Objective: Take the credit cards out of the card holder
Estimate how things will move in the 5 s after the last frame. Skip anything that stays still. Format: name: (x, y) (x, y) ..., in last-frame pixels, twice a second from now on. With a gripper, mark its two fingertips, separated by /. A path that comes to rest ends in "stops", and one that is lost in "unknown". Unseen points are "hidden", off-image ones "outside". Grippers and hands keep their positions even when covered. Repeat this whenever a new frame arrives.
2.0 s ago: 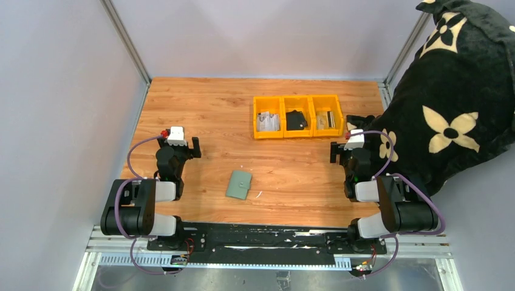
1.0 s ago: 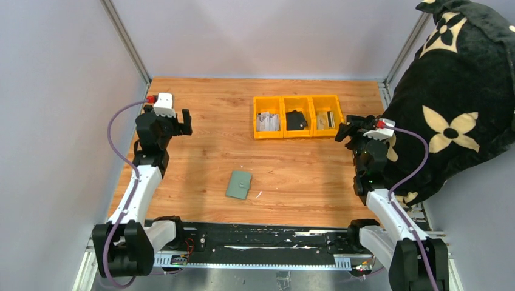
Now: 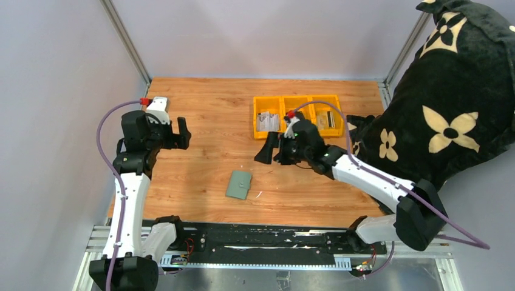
green card holder: (239, 185) (239, 185) (235, 184) (239, 182) (241, 181) (240, 181) (239, 179) (238, 178) (238, 176) (238, 175) (234, 167)
robot's left gripper: (167, 130)/(191, 133) (174, 137)/(197, 141) (177, 137)/(199, 143) (182, 141)/(202, 145) (197, 147)/(212, 148) (195, 144)/(211, 145) (194, 145)/(210, 147) (193, 145)/(210, 147) (192, 146)/(209, 148) (192, 147)/(209, 150) (198, 153)/(212, 154)
robot's right gripper: (255, 158)/(273, 159) (233, 185)/(254, 179) (225, 186)/(246, 181) (234, 179)/(248, 176) (227, 156)/(241, 153) (240, 182)/(253, 179) (240, 179)/(248, 177) (237, 177)/(255, 172) (238, 174)/(247, 173) (241, 172)/(247, 172) (237, 164)/(241, 163)

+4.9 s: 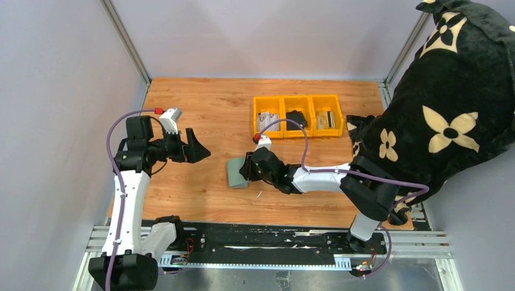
green card holder: (238, 173) (223, 152) (215, 143) (214, 144) (212, 139) (207, 137) stops
robot's left gripper: (195, 150)/(210, 152) (206, 153)/(215, 153) (212, 152)/(213, 152) (212, 154)/(213, 155) (210, 150)/(211, 151) (205, 146)/(207, 146) stops
robot's right gripper: (240, 170)/(245, 169) (228, 148)/(231, 148) (218, 143)/(221, 143) (223, 144)/(226, 143) (240, 137)/(243, 137) (216, 131)/(231, 126) (208, 136)/(220, 130) (212, 133)/(213, 132) (232, 131)/(232, 131) (265, 109)/(281, 109) (277, 115)/(288, 114)

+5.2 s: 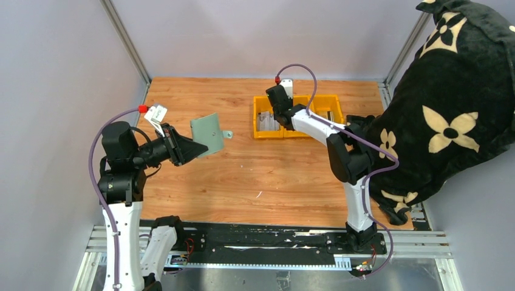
green card holder: (208, 135) (208, 137) (209, 143) (209, 144) (210, 145) (211, 151) (212, 153) (224, 164) (228, 174) (214, 175) (214, 167)
yellow three-compartment tray: (298, 117) (295, 124) (273, 144) stops
robot's left gripper: (206, 146)/(207, 147) (206, 148)/(207, 149) (207, 154)/(209, 155) (207, 154)/(209, 156) (208, 155)/(209, 157) (209, 162)/(210, 164) (209, 163)/(210, 165) (206, 158)/(212, 169) (203, 157)/(213, 172) (201, 163)/(212, 179) (201, 160)/(212, 176)
robot's right gripper: (281, 112)/(286, 112) (278, 119)/(281, 120) (255, 140)/(258, 140) (249, 138)/(261, 138) (248, 129)/(262, 121) (234, 151)/(236, 143) (233, 153)/(234, 150) (234, 152)/(234, 152) (230, 166)/(230, 166) (215, 148)/(215, 148) (188, 145)/(188, 145)

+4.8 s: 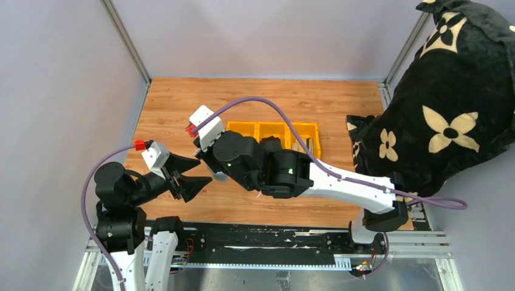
green card holder: (214, 167) hidden hidden hidden hidden (189, 163) (193, 167) (197, 165) (201, 153) stops
robot's left gripper: (201, 161)/(212, 177) (201, 159)/(212, 177) (198, 156)/(213, 177) (197, 158)/(213, 180) (196, 158)/(212, 180) (196, 148)/(212, 166) (202, 156)/(209, 165) (203, 156)/(203, 156) (204, 141)/(204, 141) (209, 144)/(209, 144) (209, 144)/(209, 144)
robot's right gripper: (201, 142)/(201, 142) (184, 144)/(184, 144) (182, 142)/(182, 142) (189, 140)/(189, 140) (201, 132)/(201, 132) (190, 142)/(190, 142) (188, 141)/(188, 141) (197, 152)/(209, 140) (236, 179)/(238, 157) (223, 173)/(221, 154) (227, 177)/(219, 163)

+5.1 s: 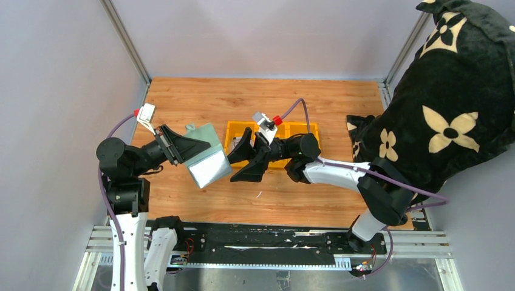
green card holder: (205, 155) (204, 156) (201, 153) (201, 154) (202, 155) (207, 161) (213, 163) (213, 160) (213, 156) (218, 153) (225, 165)
black credit card: hidden hidden hidden hidden hidden (205, 168) (214, 169) (215, 163) (216, 156) hidden (290, 208)
robot's left gripper: (209, 144)/(209, 144) (207, 142)/(207, 142) (207, 142)/(207, 142) (207, 144)/(207, 144) (207, 146)/(207, 146) (206, 144)/(207, 146) (201, 147)/(210, 165) (209, 168)/(209, 168) (211, 163)/(211, 163) (205, 150)/(211, 159) (210, 160)/(215, 168)
robot's right gripper: (230, 178)/(222, 164) (228, 178)/(224, 167) (221, 171)/(221, 168) (212, 171)/(211, 155) (206, 165)/(203, 155) (208, 162)/(207, 161) (216, 160)/(215, 159) (212, 160)/(212, 159) (222, 169)/(220, 164) (224, 160)/(224, 158) (236, 168)/(237, 166)

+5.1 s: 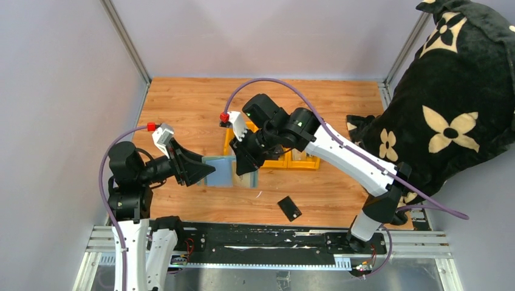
green card holder: (227, 171) (225, 172) (222, 174) (220, 175) (219, 173) (219, 169) (217, 166) (217, 167) stops
robot's left gripper: (210, 160)/(215, 168) (211, 163)/(215, 169) (213, 167)/(213, 167) (213, 170)/(213, 170) (205, 155)/(214, 171) (209, 168)/(211, 172) (210, 171)/(211, 173) (210, 172)/(210, 172) (211, 175)/(211, 175) (205, 161)/(215, 184) (208, 163)/(213, 176)
robot's right gripper: (237, 173)/(238, 171) (225, 173)/(227, 171) (227, 179)/(229, 174) (221, 177)/(221, 171) (227, 169)/(227, 168) (226, 162)/(226, 160) (231, 163)/(230, 162) (234, 171)/(227, 152) (215, 175)/(210, 165) (211, 167)/(211, 167) (220, 156)/(220, 156)

